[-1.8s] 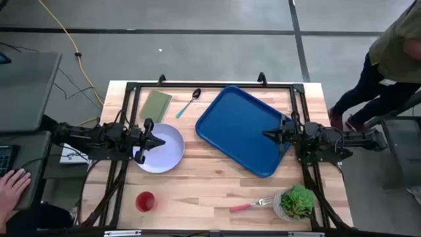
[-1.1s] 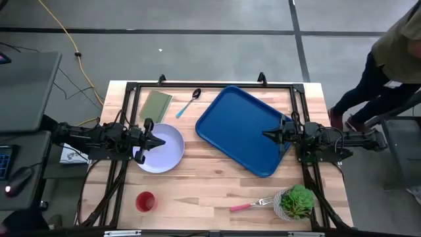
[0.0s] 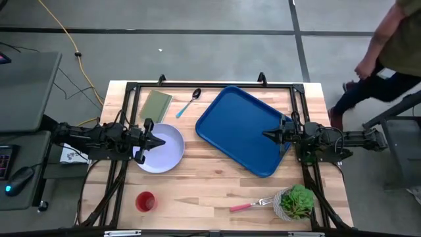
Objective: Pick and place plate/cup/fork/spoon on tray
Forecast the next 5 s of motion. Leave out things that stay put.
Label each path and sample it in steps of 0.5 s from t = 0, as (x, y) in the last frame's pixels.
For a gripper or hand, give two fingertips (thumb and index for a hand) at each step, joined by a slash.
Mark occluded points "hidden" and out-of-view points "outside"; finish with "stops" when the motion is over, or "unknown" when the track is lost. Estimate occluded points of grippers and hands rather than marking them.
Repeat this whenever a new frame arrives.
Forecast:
human hand on the right: (356, 72)/(359, 76) (367, 60)/(371, 64) (372, 46)/(376, 50) (358, 32)/(361, 36) outside outside outside outside outside outside outside
robot's right gripper: (262, 133)/(262, 132) (262, 133)/(262, 132) (262, 133)/(262, 132) (262, 133)/(262, 132) (262, 133)/(262, 132) (262, 133)/(262, 132) (262, 133)/(262, 132) (262, 133)/(262, 132) (262, 133)/(262, 132) (262, 133)/(262, 132) (274, 120)/(274, 119)

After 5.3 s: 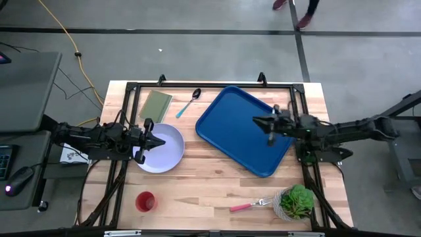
lavender plate: (159, 148) (159, 148) (159, 148) (159, 148) (159, 148) (160, 149) (171, 146) (201, 136) (233, 130) (244, 129) (242, 131)
robot's left gripper: (165, 143)/(165, 143) (165, 142)/(165, 142) (173, 124)/(174, 128) (176, 123)/(176, 128) (176, 125)/(175, 130) (174, 127)/(173, 132) (176, 124)/(176, 124) (195, 106)/(195, 106) (226, 106)/(226, 106) (229, 109)/(229, 109) (231, 108)/(232, 109)
robot's right gripper: (251, 119)/(251, 118) (243, 130)/(243, 126) (243, 129)/(244, 124) (243, 129)/(244, 124) (243, 130)/(244, 125) (243, 130)/(244, 125) (243, 130)/(244, 125) (245, 131)/(245, 126) (253, 126)/(252, 120) (249, 127)/(249, 121) (249, 127)/(248, 121)

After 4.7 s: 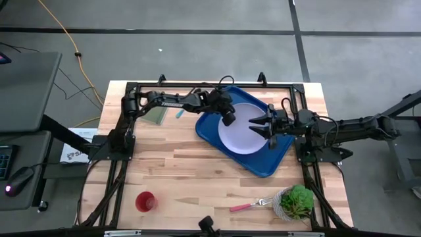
pink-handled fork: (252, 205) (252, 205) (252, 205) (252, 205) (252, 205) (252, 205) (252, 205) (252, 205) (252, 205) (252, 205) (242, 188)
robot's left gripper: (231, 109)/(231, 109) (232, 105)/(234, 109) (227, 98)/(229, 105) (194, 112)/(193, 120) (192, 121)/(191, 129) stops
robot's right gripper: (249, 127)/(248, 121) (249, 126)/(248, 120) (244, 129)/(245, 124) (249, 134)/(249, 133) (263, 138)/(263, 138) (271, 130)/(271, 130) (236, 172)/(236, 172) (245, 189)/(246, 183) (256, 211)/(257, 201) (256, 208)/(256, 201) (253, 201)/(253, 200)

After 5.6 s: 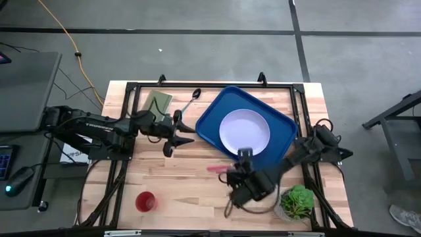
pink-handled fork: (230, 167) (222, 140) (218, 134) (216, 129) (216, 126) (216, 125) (215, 123) (203, 107) (201, 106) (203, 109) (204, 110)
robot's left gripper: (196, 133)/(194, 140) (199, 131)/(199, 139) (202, 132)/(202, 138) (201, 128)/(203, 132) (201, 125)/(203, 128) (202, 126)/(202, 127) (201, 123)/(201, 123) (191, 110)/(191, 110) (190, 114)/(190, 114) stops
robot's right gripper: (236, 163)/(236, 163) (226, 140)/(226, 140) (224, 132)/(224, 132) (221, 129)/(221, 129) (220, 125)/(220, 125) (219, 126)/(219, 126) (224, 128)/(225, 124) (245, 132)/(250, 124) (219, 130)/(224, 122) (218, 110)/(221, 102) (217, 103)/(218, 102)

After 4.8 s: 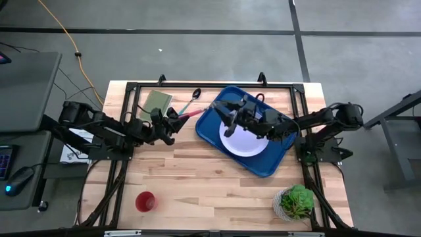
lavender plate: (244, 132) (244, 132) (244, 132) (244, 132) (244, 132) (244, 132) (244, 132) (244, 132) (245, 133) (251, 135) (254, 136)
pink-handled fork: (203, 110) (207, 111) (251, 110) (237, 109) (224, 109) (217, 110) (219, 113) (221, 112) (222, 112) (224, 115) (224, 117)
robot's left gripper: (189, 116)/(189, 116) (191, 117)/(191, 119) (193, 118)/(191, 123) (187, 128)/(182, 135) (180, 131)/(175, 139) stops
robot's right gripper: (215, 107)/(218, 101) (221, 102)/(221, 102) (261, 104)/(261, 104) (240, 116)/(240, 116) (222, 102)/(222, 102) (219, 103)/(219, 103) (226, 103)/(226, 103) (228, 102)/(228, 102) (229, 105)/(229, 105) (227, 103)/(228, 103) (224, 101)/(225, 100)

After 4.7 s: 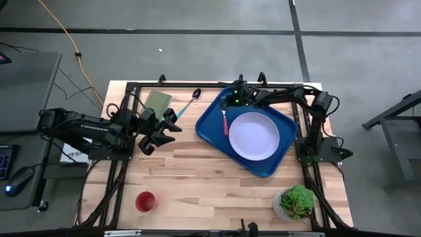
pink-handled fork: (224, 117) (224, 117) (224, 117) (224, 117) (224, 117) (224, 118) (223, 119) (223, 119) (222, 119) (215, 120) (215, 119)
robot's right gripper: (224, 101)/(225, 101) (227, 105)/(228, 105) (227, 118)/(227, 118) (229, 118)/(229, 118) (230, 118)/(230, 118) (228, 122)/(228, 122) (228, 127)/(228, 127) (225, 133)/(225, 133) (219, 136)/(219, 136) (211, 134)/(211, 134) (212, 109)/(212, 109)

